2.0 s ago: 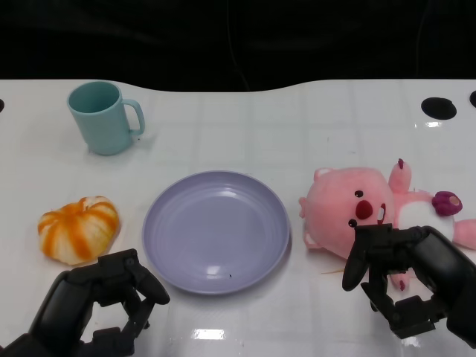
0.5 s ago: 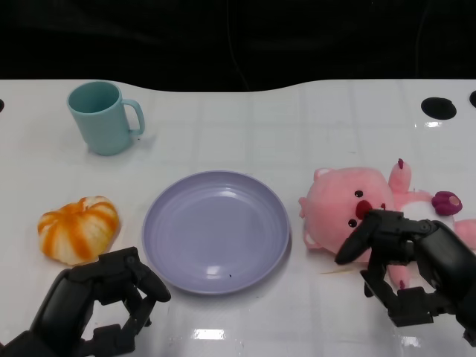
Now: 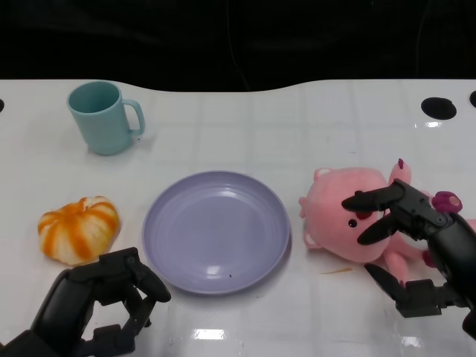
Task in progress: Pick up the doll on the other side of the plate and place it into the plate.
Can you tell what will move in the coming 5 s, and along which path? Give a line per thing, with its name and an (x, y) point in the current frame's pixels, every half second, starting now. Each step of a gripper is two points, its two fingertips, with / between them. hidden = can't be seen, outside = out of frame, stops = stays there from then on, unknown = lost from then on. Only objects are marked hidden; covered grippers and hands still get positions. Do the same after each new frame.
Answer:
pink plush doll: (385, 219) (385, 219) (385, 219) (385, 219) (385, 216) (385, 213) (385, 210) (381, 198) (378, 195) (377, 195) (374, 191)
left gripper: (153, 294)/(168, 300) (154, 294)/(169, 300) (156, 293)/(170, 298) (156, 293)/(171, 298) (156, 294)/(171, 299) (157, 295)/(172, 300) (157, 295)/(172, 301) (160, 297)/(176, 303) (162, 299)/(178, 304) stops
right gripper: (366, 265)/(343, 204) (372, 259)/(363, 173) (392, 254)/(376, 165) (397, 253)/(379, 175) (397, 245)/(382, 174) (397, 238)/(384, 173) (396, 230)/(387, 172) (391, 212)/(384, 164) (388, 209)/(381, 163) (387, 209)/(379, 163) (381, 206)/(376, 161)

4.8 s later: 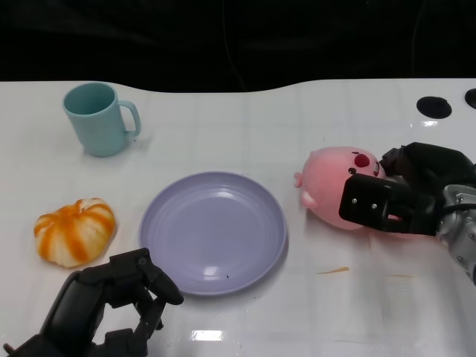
pink plush doll: (376, 194) (370, 187) (370, 176) (358, 163) (323, 158) (285, 174) (257, 193) (238, 203) (231, 205) stops
right gripper: (385, 209)/(379, 163) (376, 202)/(373, 158) (376, 192)/(375, 148) (365, 181)/(364, 133) (331, 177)/(326, 124) (295, 194)/(287, 138) (268, 210)/(256, 155) (244, 205)/(227, 146) (239, 197)/(220, 125) (265, 206)/(244, 129) (306, 214)/(283, 181)

